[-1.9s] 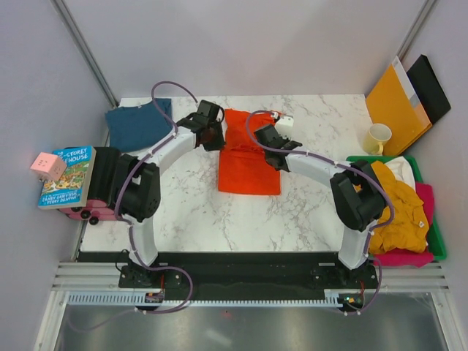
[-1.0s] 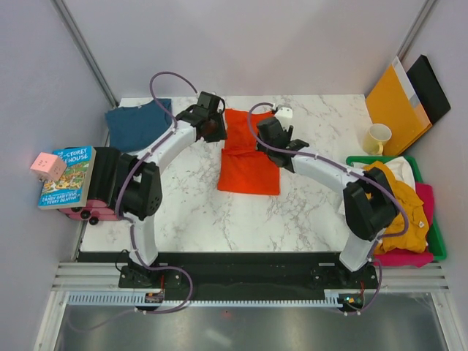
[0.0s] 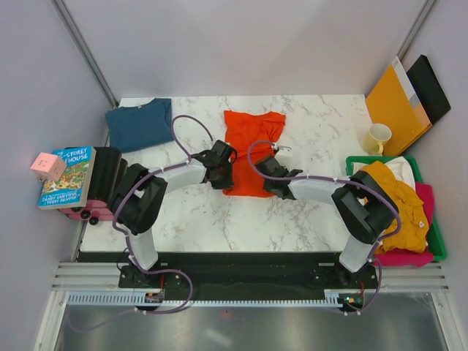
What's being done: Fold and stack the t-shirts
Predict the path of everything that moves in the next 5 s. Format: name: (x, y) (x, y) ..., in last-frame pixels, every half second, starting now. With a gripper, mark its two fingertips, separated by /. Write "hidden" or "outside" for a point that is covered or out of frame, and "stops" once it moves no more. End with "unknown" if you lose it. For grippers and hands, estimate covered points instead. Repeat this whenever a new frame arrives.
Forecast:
orange t-shirt: (252, 154) (254, 172) (254, 184) stops
robot's left gripper: (231, 189)/(231, 189) (228, 213)/(228, 213) (231, 200)/(231, 200) (226, 203)/(226, 203) (225, 205)/(225, 205) (225, 211)/(225, 211) (225, 212)/(225, 212) (225, 211)/(225, 211) (220, 215)/(225, 215) (222, 221)/(226, 221) (225, 222)/(226, 222)
robot's right gripper: (272, 185)/(272, 185) (274, 212)/(274, 212) (257, 183)/(258, 183) (252, 186)/(252, 186) (249, 174)/(249, 174) (243, 189)/(243, 189) (247, 181)/(247, 181) (251, 167)/(255, 167) (271, 193)/(288, 194) (276, 212)/(293, 214) (279, 227)/(288, 228)

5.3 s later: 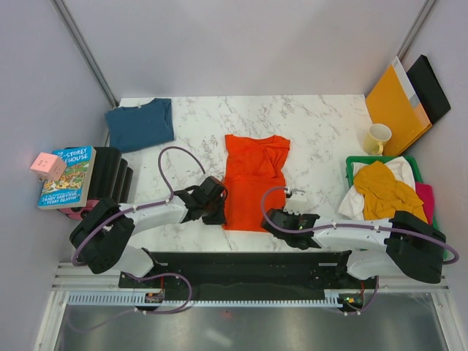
orange t-shirt: (254, 184) (255, 178) (255, 171) (254, 160) (254, 149) (253, 146) (252, 146) (252, 149) (252, 165) stops
robot's left gripper: (226, 222)/(226, 222) (225, 219)/(225, 219) (231, 189)/(231, 189) (227, 146)/(227, 146) (234, 123)/(234, 123) (226, 122)/(227, 122) (226, 124)/(228, 123) (244, 156)/(244, 156) (242, 177)/(242, 177) (236, 178)/(238, 177) (203, 161)/(226, 157)
robot's right gripper: (281, 228)/(281, 228) (279, 222)/(279, 222) (283, 187)/(283, 187) (282, 149)/(282, 149) (279, 126)/(279, 126) (272, 128)/(277, 130) (267, 124)/(271, 125) (262, 150)/(263, 150) (263, 170)/(265, 171) (260, 163)/(275, 165) (269, 129)/(296, 132)

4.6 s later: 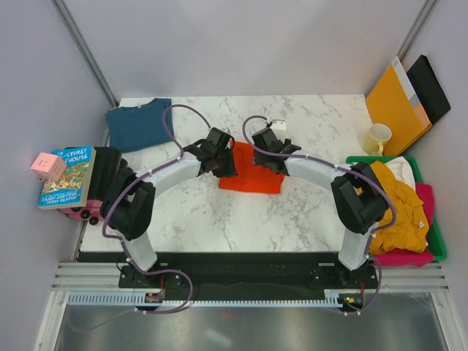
robot's left gripper: (233, 174)/(237, 174) (187, 160)/(210, 154) (156, 179)/(180, 179) (157, 168)/(180, 170) (156, 167)/(179, 169) (156, 167)/(179, 169) (156, 167)/(179, 169) (181, 138)/(199, 142) (184, 168)/(200, 165) (202, 161)/(216, 161) (217, 175)/(231, 175)
robot's right gripper: (260, 159)/(280, 160) (273, 134)/(301, 136) (287, 159)/(315, 160) (289, 167)/(317, 168) (284, 168)/(311, 169) (278, 157)/(305, 161) (249, 166)/(276, 168) (248, 154)/(270, 156) (253, 158)/(253, 158) (257, 165)/(257, 165) (257, 165)/(257, 165)

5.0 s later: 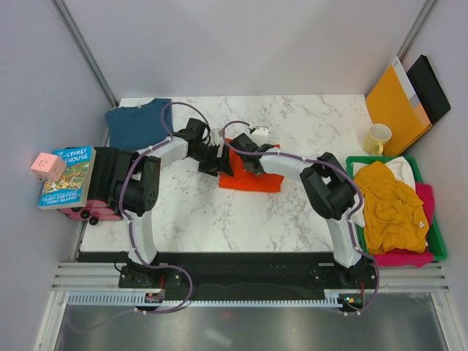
orange t-shirt: (252, 166) (252, 166) (252, 166) (250, 164) (239, 153) (203, 128) (196, 122) (182, 118) (167, 115) (151, 116) (152, 113)
folded blue t-shirt: (140, 125) (140, 125) (140, 125) (140, 125) (140, 125) (140, 125) (140, 125) (140, 125) (140, 125) (129, 128) (129, 128)
robot's left gripper: (218, 174)/(232, 175) (220, 166)/(235, 166) (228, 167)/(233, 166) (231, 169)/(231, 169) (225, 146)/(225, 146) (203, 116)/(203, 116) (192, 105)/(192, 105) (162, 100)/(162, 100) (150, 98)/(150, 98) (125, 105)/(125, 105) (134, 98)/(134, 98)
robot's right gripper: (257, 165)/(257, 165) (257, 165)/(257, 165) (257, 166)/(257, 166) (249, 164)/(260, 166) (243, 133)/(268, 137) (257, 148)/(282, 150) (259, 154)/(285, 156) (258, 160)/(282, 162) (254, 168)/(279, 170) (253, 168)/(277, 171) (251, 170)/(274, 173)

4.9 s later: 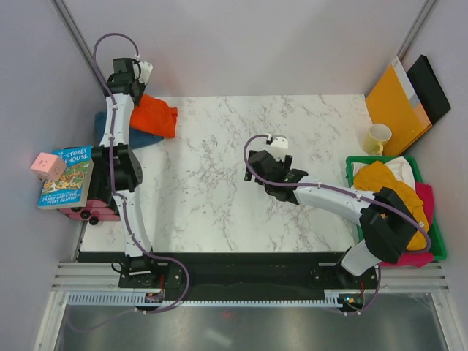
orange t-shirt: (152, 116) (151, 92) (161, 96) (173, 100) (180, 101) (161, 111) (189, 104) (183, 109) (170, 115) (156, 114) (147, 115)
robot's left gripper: (133, 100)/(133, 100) (131, 75)/(131, 75) (126, 86)/(126, 86) (172, 76)/(172, 76) (156, 81)/(156, 81) (157, 96)/(157, 96) (173, 83)/(173, 83) (170, 87)/(170, 87) (156, 94)/(156, 94) (129, 98)/(129, 98) (123, 103)/(123, 103)
robot's right gripper: (251, 170)/(275, 173) (248, 173)/(272, 175) (249, 174)/(272, 176) (249, 176)/(273, 179) (252, 177)/(276, 180) (252, 179)/(275, 182) (250, 181)/(273, 184) stops

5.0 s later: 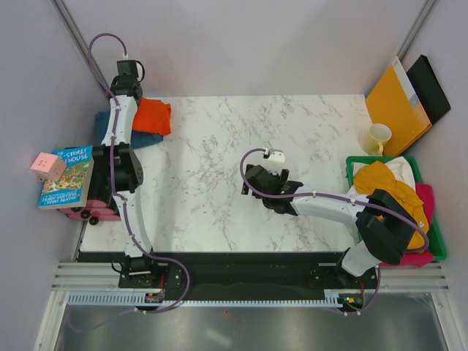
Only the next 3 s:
orange t-shirt: (147, 116) (142, 119) (141, 121) (141, 121) (140, 122) stops
robot's left gripper: (123, 103)/(123, 103) (118, 116)/(118, 116) (106, 124)/(128, 128) (136, 98)/(143, 98) (158, 134)/(161, 134) (154, 128)/(170, 129) (179, 141)/(196, 148)
robot's right gripper: (248, 184)/(271, 187) (248, 184)/(271, 187) (247, 185)/(271, 188) (241, 186)/(265, 188) (242, 186)/(265, 188) (239, 191)/(263, 191) (241, 190)/(265, 191)

